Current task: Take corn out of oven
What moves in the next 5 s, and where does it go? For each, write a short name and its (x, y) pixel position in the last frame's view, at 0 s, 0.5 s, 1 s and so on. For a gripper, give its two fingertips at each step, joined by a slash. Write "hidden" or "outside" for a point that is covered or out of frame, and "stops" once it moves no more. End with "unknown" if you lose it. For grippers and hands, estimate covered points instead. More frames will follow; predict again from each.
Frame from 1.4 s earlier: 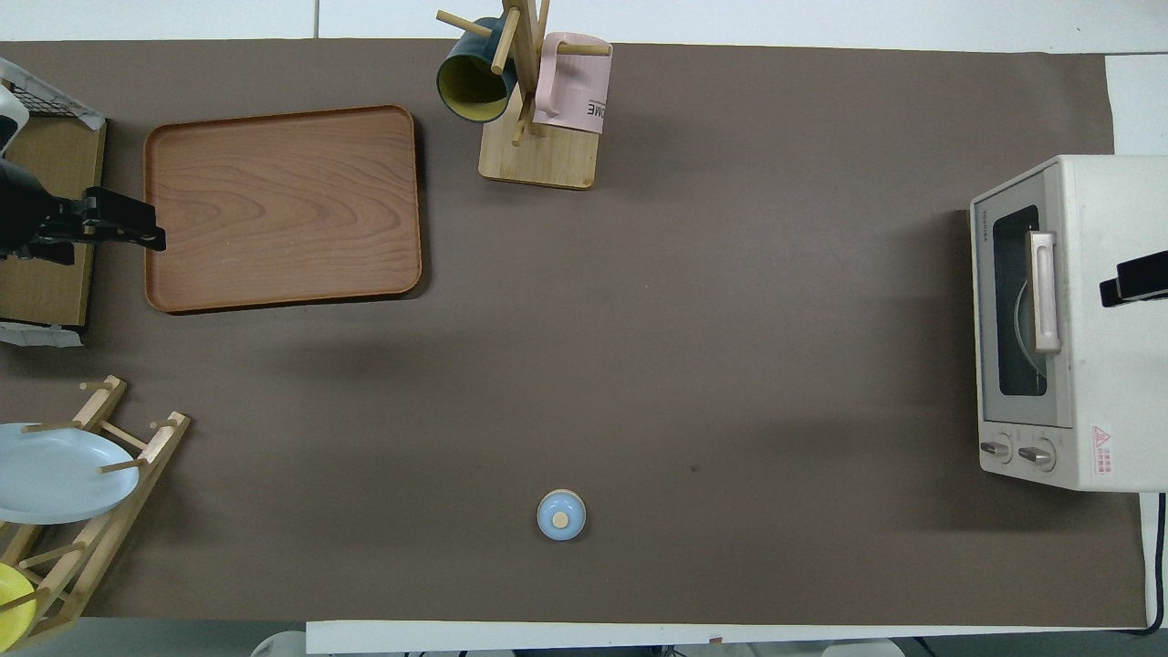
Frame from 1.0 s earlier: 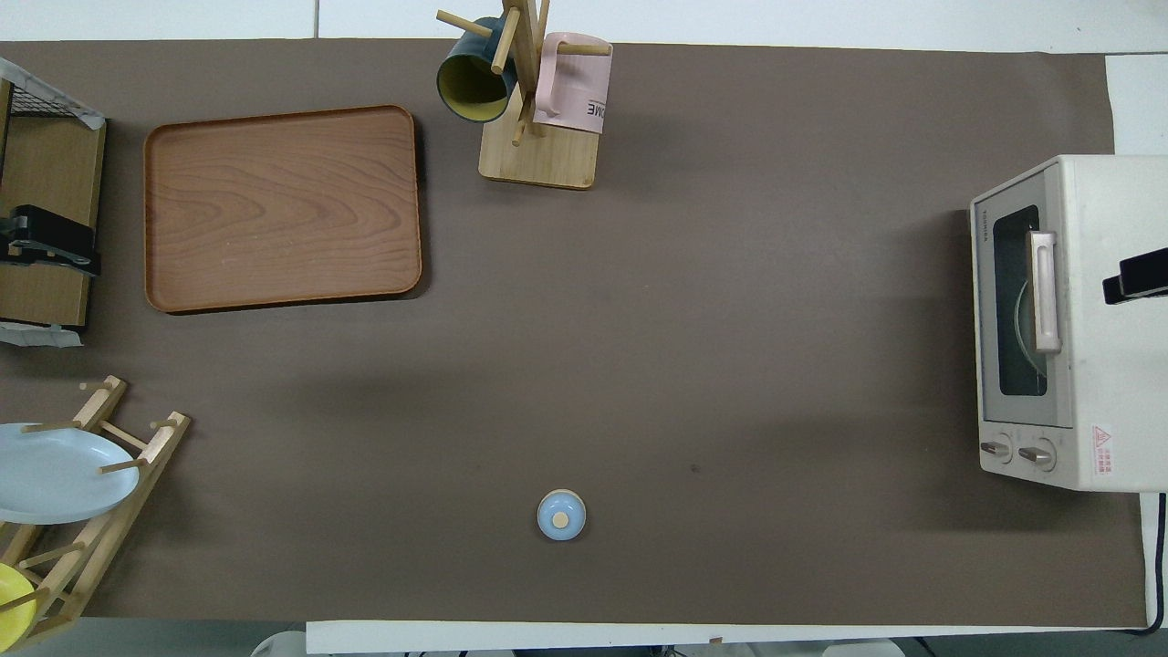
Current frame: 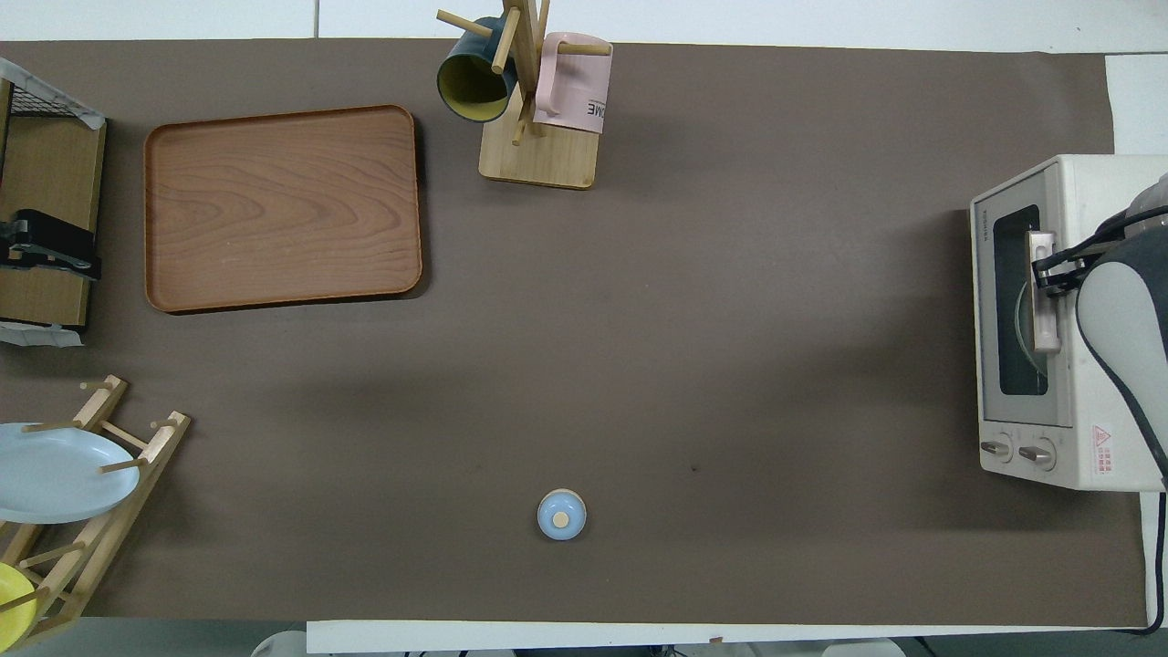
toaster oven door: (1022, 297) (977, 301) (960, 302) (974, 300) (936, 307) (922, 310) stops
pale green plate: hidden hidden hidden hidden hidden (1000, 325) hidden hidden (675, 321) (549, 323) (548, 323)
yellow corn cob: hidden hidden (1058, 334) hidden hidden hidden hidden hidden (742, 302) (576, 333) (524, 326)
robot's left gripper: (84, 267)/outside (84, 267)/outside (84, 267)/outside (84, 267)/outside (84, 267)/outside (84, 267)/outside (84, 267)/outside (84, 267)/outside (87, 269)/outside (79, 276)/outside (305, 277)/(221, 288)
robot's right gripper: (1052, 288)/(1051, 289) (978, 283)/(977, 284) (926, 272)/(877, 272) (950, 275)/(903, 274) (907, 274)/(876, 274) (930, 286)/(891, 285) (938, 311)/(907, 311) (894, 304)/(892, 304) (579, 300)/(577, 299) (486, 314)/(463, 306) (742, 244)/(717, 240)

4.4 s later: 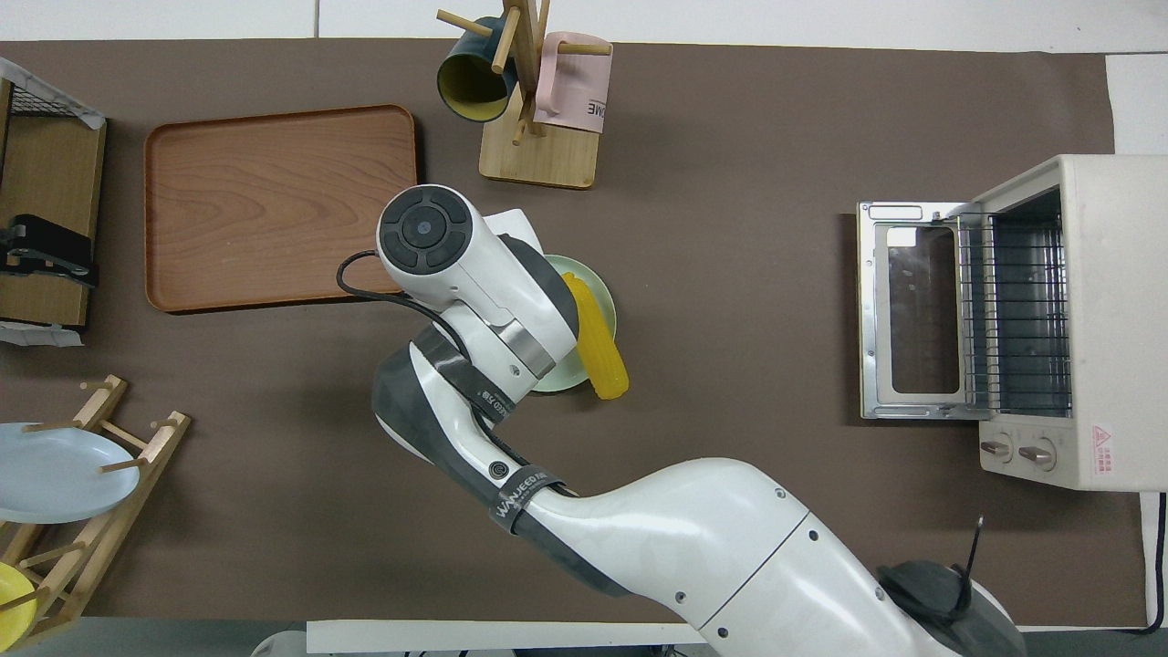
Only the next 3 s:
toaster oven door: (922, 310) (922, 310) (922, 310) (922, 310) (984, 302) (1019, 297) (1022, 297)
pale green plate: (549, 323) (548, 323) (548, 323) (548, 323) (535, 312) (527, 304) (526, 303)
yellow corn cob: (593, 336) (521, 325) (536, 328) (548, 326) (518, 310) (341, 237) (254, 219)
robot's left gripper: (82, 274)/outside (191, 277)/(100, 288) (517, 303)/(448, 309) (568, 315)/(504, 316) (546, 312)/(512, 315) (336, 212)/(298, 219) (274, 196)/(205, 202)
robot's right gripper: (481, 308)/(466, 303) (670, 249)/(645, 243) (784, 290)/(779, 290) (846, 311)/(842, 312) (959, 277)/(953, 279) outside/(1116, 277) outside/(1118, 295)

